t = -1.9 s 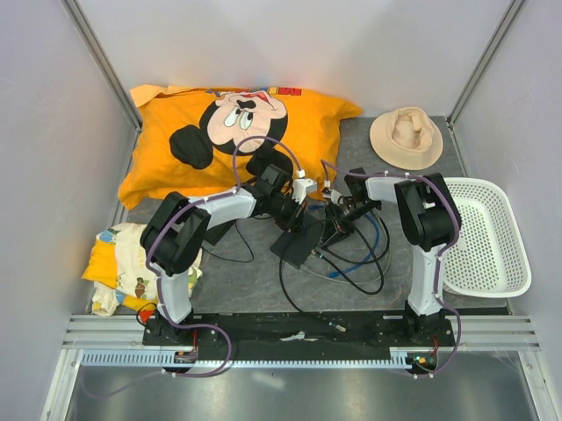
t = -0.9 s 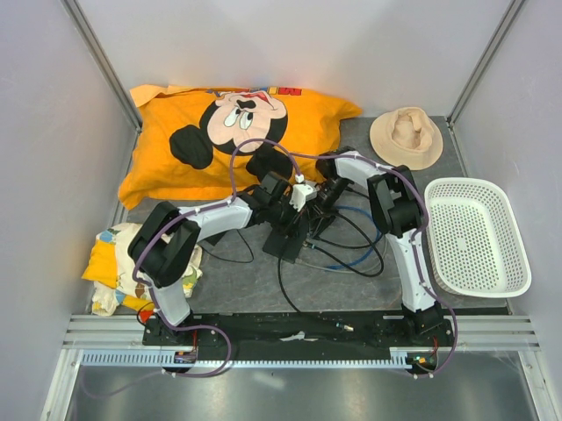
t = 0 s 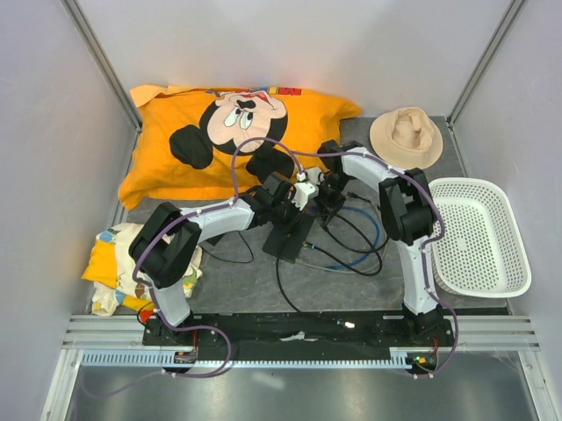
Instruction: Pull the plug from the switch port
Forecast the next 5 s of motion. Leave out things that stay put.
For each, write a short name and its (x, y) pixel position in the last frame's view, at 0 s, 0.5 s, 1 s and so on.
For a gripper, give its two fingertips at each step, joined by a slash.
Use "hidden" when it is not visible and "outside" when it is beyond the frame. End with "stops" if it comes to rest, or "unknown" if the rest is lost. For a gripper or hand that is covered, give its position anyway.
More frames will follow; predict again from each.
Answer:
short black network cable: (360, 229) (360, 229) (360, 229) (360, 227) (357, 196) (304, 142) (246, 194) (228, 236) (232, 239) stops
robot's left gripper: (299, 230)/(299, 230) (298, 229)/(298, 229) (290, 232)/(290, 232) (271, 230)/(271, 230) (261, 234)/(261, 234) (233, 208)/(233, 208) (179, 182)/(179, 182) (179, 178)/(179, 178) (251, 197)/(251, 197) (263, 245)/(263, 245) (268, 270)/(268, 270)
robot's right gripper: (325, 223)/(325, 223) (346, 195)/(349, 193) (348, 237)/(354, 228) (347, 248)/(350, 239) (345, 210)/(345, 210) (303, 145)/(303, 145) (246, 204)/(246, 204) (228, 256)/(227, 242) (320, 159)/(329, 150) (330, 217)/(338, 214) (325, 221)/(334, 219)

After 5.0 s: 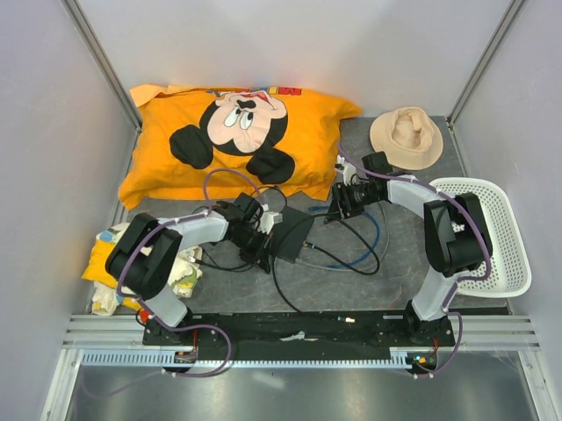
robot's left gripper: (269, 271)/(269, 271) (286, 261)/(286, 261) (282, 249)/(282, 249) (290, 228)/(290, 228) (293, 226)/(293, 226) (294, 226)/(294, 226) (297, 226)/(297, 226) (298, 226)/(298, 226) (298, 225)/(298, 225) (297, 237)/(297, 237) (294, 233)/(294, 233)
robot's right gripper: (325, 221)/(333, 219) (326, 227)/(335, 225) (322, 228)/(329, 228) (318, 230)/(323, 231) (313, 241)/(317, 242) (312, 241)/(316, 243) (312, 241)/(314, 242) (310, 238)/(313, 241) stops

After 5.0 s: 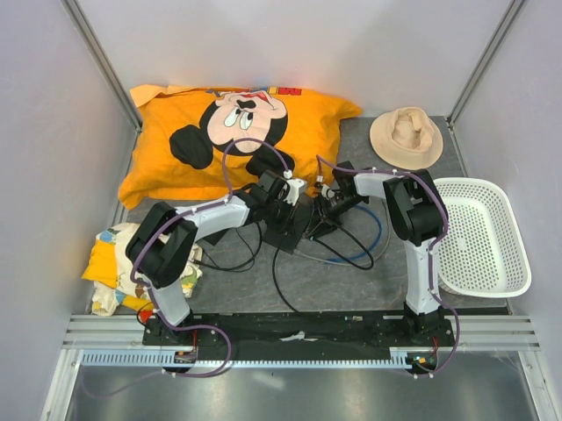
long black network cable: (321, 257) (320, 256) (321, 256) (321, 257) (321, 257) (314, 267) (320, 274) (321, 252) (326, 240) (354, 222) (357, 223)
robot's left gripper: (294, 233)/(294, 233) (293, 230)/(293, 230) (296, 227)/(296, 227) (297, 226)/(297, 226) (298, 225)/(298, 225) (299, 224)/(299, 224) (303, 221)/(303, 221) (275, 205)/(275, 205) (248, 185)/(248, 185) (250, 186)/(250, 186) (251, 193)/(251, 193)
robot's right gripper: (308, 237)/(310, 238) (308, 239)/(311, 240) (309, 239)/(311, 240) (309, 239)/(311, 240) (309, 239)/(312, 240) (318, 251)/(320, 252) (331, 242)/(333, 242) (339, 188)/(340, 187) (341, 156)/(342, 155) (395, 139)/(396, 138) (346, 148)/(362, 135)

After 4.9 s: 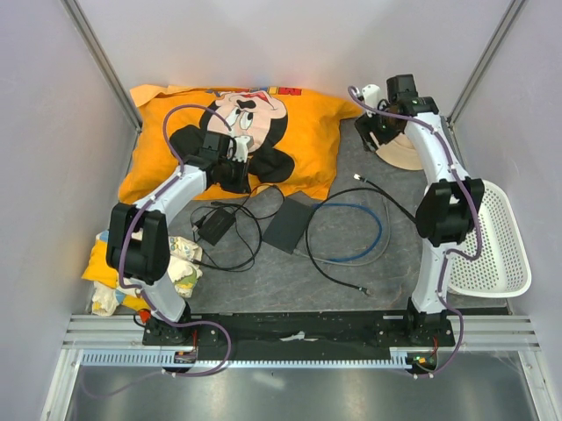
short black network cable: (230, 239) (230, 239) (230, 239) (230, 239) (232, 237) (238, 242) (245, 251) stops
long black network cable: (357, 224) (356, 221) (372, 186) (387, 184) stops
grey network cable: (357, 242) (357, 242) (357, 242) (357, 242) (359, 241) (365, 236) (371, 229) stops
robot's left gripper: (250, 191)/(250, 191) (252, 197)/(252, 197) (253, 198)/(253, 198) (257, 202)/(257, 202) (251, 230)/(251, 230) (272, 238)/(272, 238) (264, 239)/(264, 239) (291, 236)/(291, 236) (295, 239)/(295, 239) stops
robot's right gripper: (366, 148)/(381, 136) (304, 217)/(313, 204) (379, 152)/(387, 148) (316, 223)/(324, 210) (323, 230)/(323, 230) (312, 210)/(312, 210) (317, 201)/(324, 199) (320, 231)/(326, 230) (323, 244)/(327, 245) (319, 247)/(323, 249) (313, 244)/(316, 246)

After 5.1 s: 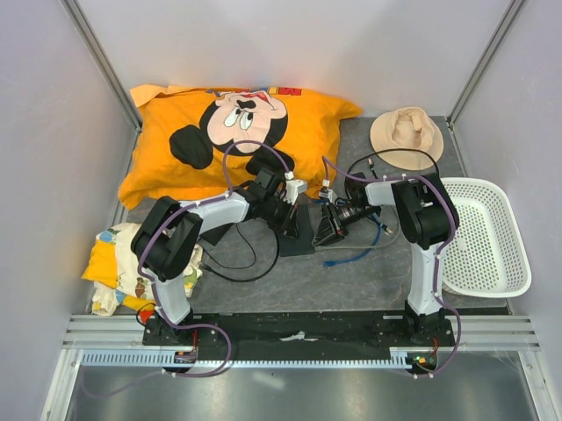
robot's right gripper: (313, 244)/(316, 246) (313, 244)/(316, 246) (316, 246)/(318, 248) (316, 247)/(318, 248) (317, 248)/(318, 248) (315, 249)/(317, 250) (316, 250)/(316, 250) (317, 251)/(317, 251) stops

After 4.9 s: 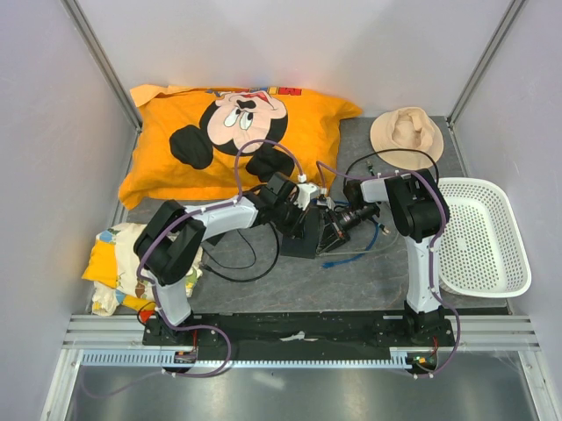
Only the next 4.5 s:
grey network cable: (371, 232) (371, 232) (371, 232) (371, 232) (373, 231) (380, 234) (386, 213) (397, 200) (389, 213) (376, 231)
robot's left gripper: (304, 237)/(304, 237) (306, 235)/(306, 235) (307, 234)/(307, 234) (307, 234)/(307, 234) (306, 231)/(306, 231) (307, 232)/(307, 232) (306, 232)/(306, 232) (295, 231)/(295, 231) (280, 228)/(280, 228) (270, 220)/(278, 228)
robot's right gripper: (318, 253)/(318, 253) (319, 254)/(319, 254) (319, 254)/(319, 254) (320, 255)/(320, 255) (319, 245)/(319, 245) (329, 256)/(329, 256) (341, 224)/(341, 224) (375, 161)/(375, 161) (368, 185)/(375, 185) (336, 173)/(358, 163)

